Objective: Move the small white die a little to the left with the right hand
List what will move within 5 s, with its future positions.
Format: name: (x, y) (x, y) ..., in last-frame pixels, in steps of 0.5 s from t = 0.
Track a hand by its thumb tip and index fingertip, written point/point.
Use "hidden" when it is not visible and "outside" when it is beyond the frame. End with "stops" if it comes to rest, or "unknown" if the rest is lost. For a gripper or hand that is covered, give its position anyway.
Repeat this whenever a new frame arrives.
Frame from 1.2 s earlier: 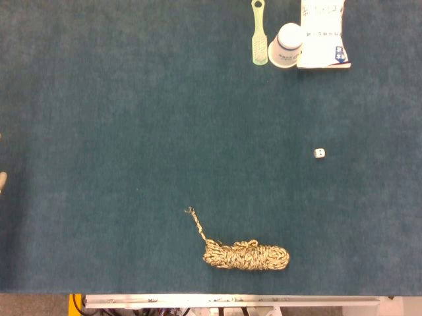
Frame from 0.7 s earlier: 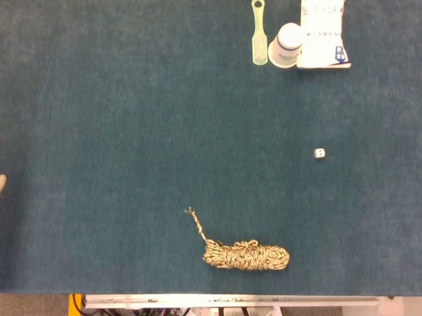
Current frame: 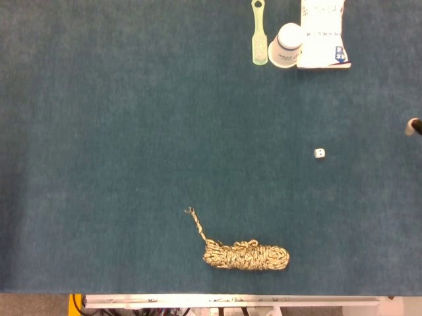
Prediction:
small white die: (320, 153) (320, 153) (320, 153) (320, 153) (320, 153) (320, 153) (320, 153) (319, 153) (313, 154) (308, 156) (306, 157)
right robot hand: (421, 144)/(409, 132) (396, 150)/(381, 144) (375, 154)/(362, 149) (366, 157)/(353, 152) (360, 157)/(348, 153) (351, 158)/(340, 153) (343, 157)/(333, 153) (338, 156)/(328, 153) (331, 158)/(320, 154) (328, 158)/(317, 154) (326, 158)/(315, 155)

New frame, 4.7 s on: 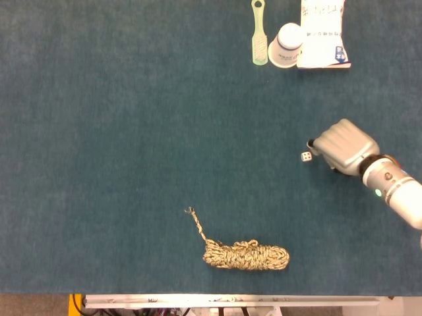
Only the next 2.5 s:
small white die: (306, 157) (305, 157) (301, 160) (295, 162) stops
right robot hand: (328, 157)/(316, 154) (324, 158)/(313, 155) (318, 160)/(307, 157) (312, 162)/(300, 159) (319, 159)/(302, 150) (379, 143)/(356, 116)

